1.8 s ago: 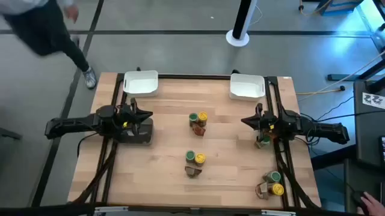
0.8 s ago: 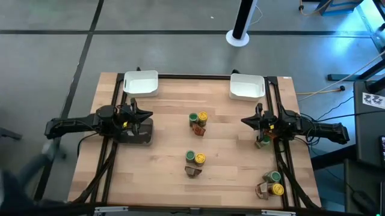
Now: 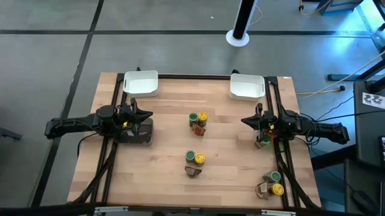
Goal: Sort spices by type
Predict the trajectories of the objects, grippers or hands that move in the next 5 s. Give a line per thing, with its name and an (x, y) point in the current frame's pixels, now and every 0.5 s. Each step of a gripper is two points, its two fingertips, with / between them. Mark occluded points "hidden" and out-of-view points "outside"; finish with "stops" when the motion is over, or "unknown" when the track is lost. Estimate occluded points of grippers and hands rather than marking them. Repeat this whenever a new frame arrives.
robot's left gripper: (153, 113)/(153, 114) (152, 113)/(153, 113) (152, 112)/(152, 112) (147, 105)/(147, 105) (143, 94)/(143, 94) (147, 92)/(147, 93) stops
robot's right gripper: (241, 120)/(241, 120) (241, 120)/(241, 120) (241, 120)/(241, 120) (241, 119)/(241, 119) (240, 115)/(240, 115) (230, 113)/(230, 113) (214, 110)/(214, 109) (206, 115)/(207, 113) (204, 127)/(205, 118) (203, 130)/(205, 122) (201, 133)/(202, 125)

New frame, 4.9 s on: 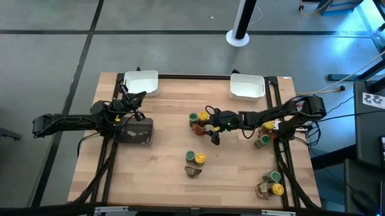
orange spice packet: (198, 130) (198, 129) (198, 129) (201, 126) (213, 112) (225, 97) (236, 85) (240, 79) (239, 78) (238, 79) (237, 81)
robot's right gripper: (201, 132)/(203, 124) (199, 133)/(200, 125) (199, 129)/(199, 128) (200, 128)/(200, 127) (209, 119)/(209, 119) (225, 101)/(226, 100) (238, 83)/(238, 83) (241, 81)/(242, 81) (238, 78)/(238, 78) (236, 81)/(237, 81) (236, 83)/(237, 83)

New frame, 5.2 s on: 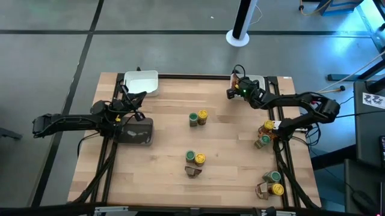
robot's left gripper: (147, 92)/(147, 93) (147, 92)/(147, 93) (147, 92)/(147, 92) (147, 92)/(147, 92) (147, 92)/(147, 93) (151, 93)/(152, 95) (173, 91)/(177, 101) (192, 102)/(194, 113) (193, 110)/(195, 121) (194, 111)/(196, 121) (195, 114)/(196, 123)
robot's right gripper: (236, 83)/(237, 83) (235, 85)/(236, 85) (234, 86)/(238, 84) (234, 82)/(240, 78) (216, 97)/(218, 90) (213, 100)/(215, 93) (209, 96)/(211, 88) stops

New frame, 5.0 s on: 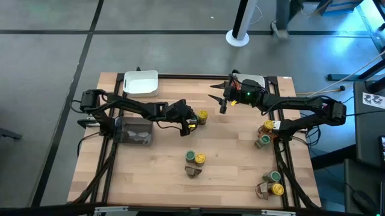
green-lidded spice jar: (193, 119) (193, 119) (184, 107) (173, 93) (158, 79) (149, 71) (149, 73) (150, 78) stops
robot's left gripper: (195, 114)/(196, 123) (195, 115)/(196, 122) (189, 105)/(191, 112) (171, 82)/(177, 88) (154, 68)/(161, 72) (144, 66)/(152, 69) (145, 69)/(152, 71) (146, 74)/(153, 75) (147, 75)/(154, 77) (146, 75)/(154, 78) (148, 71)/(156, 75)

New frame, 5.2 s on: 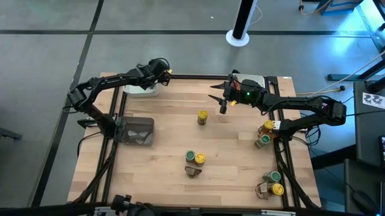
green-lidded spice jar: (190, 157) (190, 157) (190, 157) (190, 157) (190, 157) (190, 157) (190, 157) (190, 157) (190, 157) (190, 156) (185, 146)
robot's left gripper: (151, 70)/(160, 74) (166, 77)/(173, 84) (178, 92)/(183, 100) (191, 122)/(189, 132) (193, 141)/(190, 151) (194, 151)/(190, 160) (194, 150)/(190, 159) (195, 151)/(191, 161) (194, 152)/(191, 161) (194, 152)/(192, 159) (190, 142)/(188, 150)

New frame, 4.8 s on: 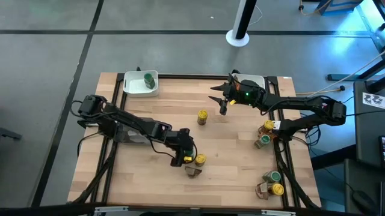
green-lidded spice jar: (189, 154) (180, 133) (167, 111) hidden hidden hidden (143, 83) (142, 85) (141, 86) (141, 86) hidden
robot's left gripper: (192, 149)/(191, 156) (185, 129)/(185, 137) (170, 103)/(174, 111) (154, 84)/(160, 90) (145, 74)/(151, 79) (146, 75)/(153, 79) (147, 81)/(153, 84) (148, 85)/(154, 87) (147, 84)/(155, 87) (149, 77)/(158, 81) (160, 77)/(168, 83)

